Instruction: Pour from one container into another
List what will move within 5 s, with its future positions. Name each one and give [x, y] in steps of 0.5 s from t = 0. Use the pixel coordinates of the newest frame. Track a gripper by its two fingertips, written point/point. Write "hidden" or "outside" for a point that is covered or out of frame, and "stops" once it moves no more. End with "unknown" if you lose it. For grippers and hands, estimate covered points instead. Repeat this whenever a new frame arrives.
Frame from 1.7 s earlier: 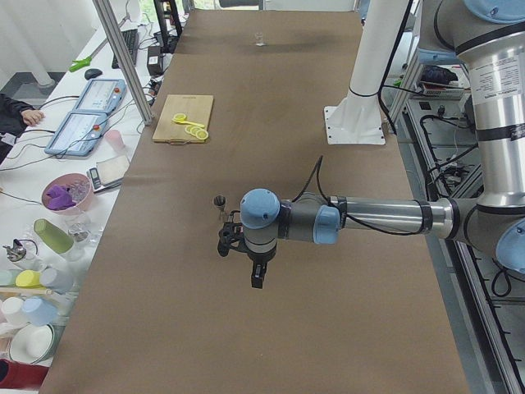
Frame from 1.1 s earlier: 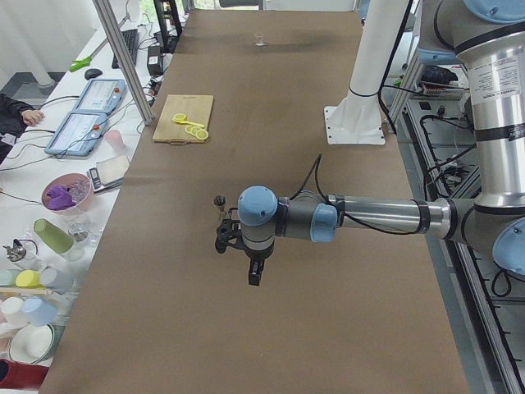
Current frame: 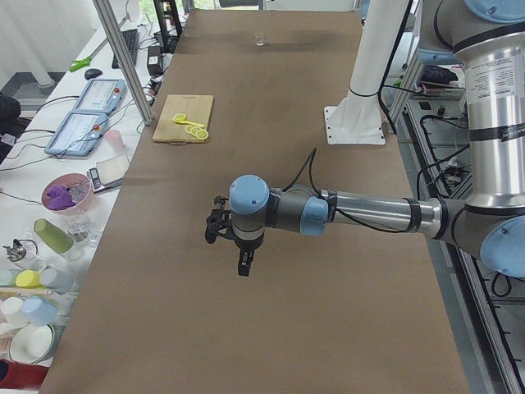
robot's left gripper: [247, 272]/[253, 244] [234, 260]/[240, 232] [217, 242]/[224, 216] [206, 229]/[213, 203] [197, 204]/[205, 181] [197, 185]/[203, 164] [199, 183]/[204, 162] [211, 188]/[213, 168] [220, 194]/[221, 174] [230, 201]/[230, 182] [230, 208]/[230, 190]
robot's right gripper: [272, 2]/outside [273, 6]/outside [274, 10]/[270, 4] [277, 15]/[271, 11] [277, 21]/[268, 16] [277, 25]/[268, 20] [272, 28]/[263, 23] [267, 34]/[258, 30] [266, 38]/[257, 33] stops

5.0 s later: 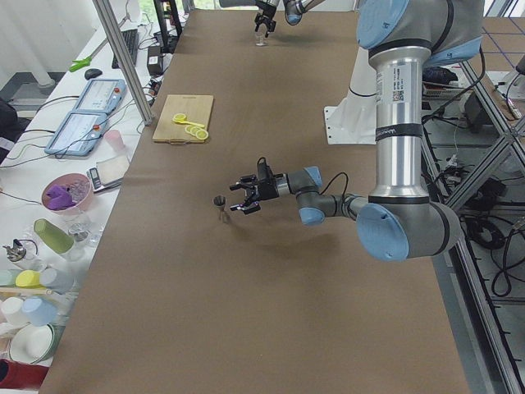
steel jigger: [221, 209] [221, 209] [221, 209] [221, 209] [221, 209] [221, 208] [221, 206] [220, 204] [220, 190] [220, 163] [223, 145]
small clear glass cup: [259, 39] [259, 39] [259, 39] [259, 39] [259, 39] [259, 38] [258, 38] [258, 37] [255, 37] [251, 37] [247, 40]
robot's left gripper: [230, 208]/[230, 189] [225, 212]/[224, 194] [219, 216]/[218, 198] [218, 218]/[216, 200] [218, 218]/[216, 200] [218, 218]/[216, 201] [216, 216]/[215, 203] [215, 212]/[214, 206] [214, 198]/[214, 193] [214, 168]/[215, 164] [218, 143]/[219, 140]
robot's right gripper: [265, 38]/[255, 33] [264, 41]/[255, 35] [262, 43]/[253, 38] [261, 45]/[252, 39] [261, 45]/[252, 40] [259, 46]/[253, 42] [259, 46]/[254, 43] [259, 45]/[254, 42] [259, 43]/[253, 40] [253, 43]/[247, 40] [245, 49]/[239, 46]

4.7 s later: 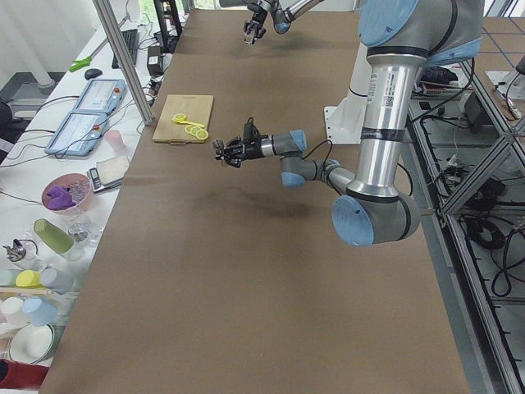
steel jigger: [221, 153] [224, 139] [227, 126] [229, 116] [230, 112] hidden hidden hidden hidden hidden hidden
small clear glass cup: [249, 37] [245, 43] [241, 49] [241, 54] [245, 57] [247, 60] [250, 62] [252, 63] [254, 62] [256, 63] [258, 63]
robot's left gripper: [216, 155]/[217, 151] [217, 139]/[219, 136] [221, 129]/[224, 127] [229, 116]/[233, 115] [224, 115]/[228, 114] [226, 107]/[230, 107] [238, 99]/[242, 99] [247, 93]/[251, 93] [254, 93]/[258, 94] stops
robot's right gripper: [250, 45]/[244, 42] [242, 51]/[235, 48] [240, 55]/[233, 53] [244, 60]/[236, 58] [248, 62]/[239, 60] [252, 66]/[244, 65] [253, 70]/[245, 69] [255, 69]/[246, 69] [255, 69]/[247, 69] [260, 70]/[251, 70] [263, 72]/[254, 72]

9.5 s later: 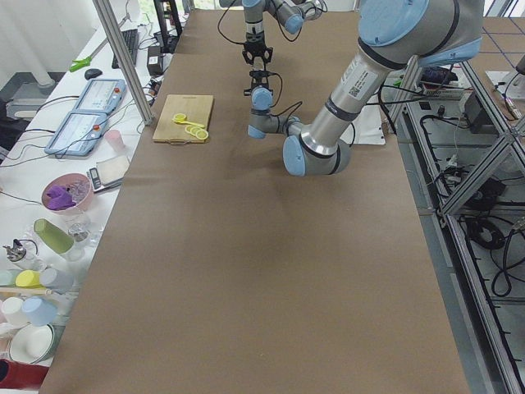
steel jigger: hidden hidden hidden hidden hidden [238, 108] [232, 115] [224, 125] [218, 135] [215, 145] [212, 155]
small clear glass cup: [258, 62] [258, 61] [259, 59] [260, 56] [261, 52] [261, 48] [262, 46] [262, 45] [261, 46] [259, 50] [257, 55]
robot's left gripper: [256, 92]/[260, 92] [256, 91]/[260, 91] [255, 90]/[259, 90] [252, 91]/[257, 90] [246, 102]/[250, 101] [236, 107]/[240, 106] [227, 117]/[230, 115] [217, 129]/[220, 127] [212, 140]/[214, 137] [210, 153]/[211, 150] [207, 160]/[208, 157]
robot's right gripper: [263, 69]/[254, 69] [265, 66]/[255, 66] [263, 65]/[254, 65] [264, 62]/[255, 61] [266, 56]/[258, 54] [263, 55]/[256, 52] [265, 50]/[258, 48] [266, 50]/[259, 47] [261, 52]/[255, 49] [257, 56]/[250, 53] [257, 62]/[250, 59]

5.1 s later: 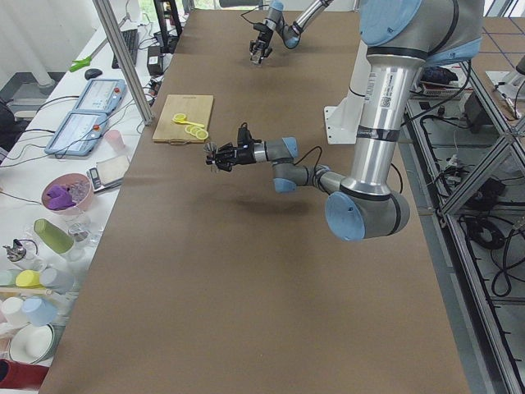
steel jigger: [212, 158] [210, 161] [209, 165] [209, 172] [210, 183] [213, 189] [217, 194] [220, 198] [222, 199] stops
robot's left gripper: [207, 162]/[207, 159] [204, 171]/[204, 167] [202, 173]/[201, 170] [201, 174]/[201, 171] [204, 190]/[202, 186] [206, 199]/[204, 194] [208, 204]/[207, 200] [217, 204]/[215, 200] [220, 204]/[218, 200] [222, 206]/[218, 196] [226, 208]/[219, 191]
robot's right gripper: [257, 63]/[251, 60] [257, 65]/[251, 62] [258, 65]/[251, 63] [259, 66]/[252, 63] [260, 66]/[252, 63] [263, 65]/[251, 61] [268, 62]/[255, 58] [275, 53]/[263, 50] [280, 40]/[268, 38] [278, 35]/[269, 33] [272, 34]/[267, 31]

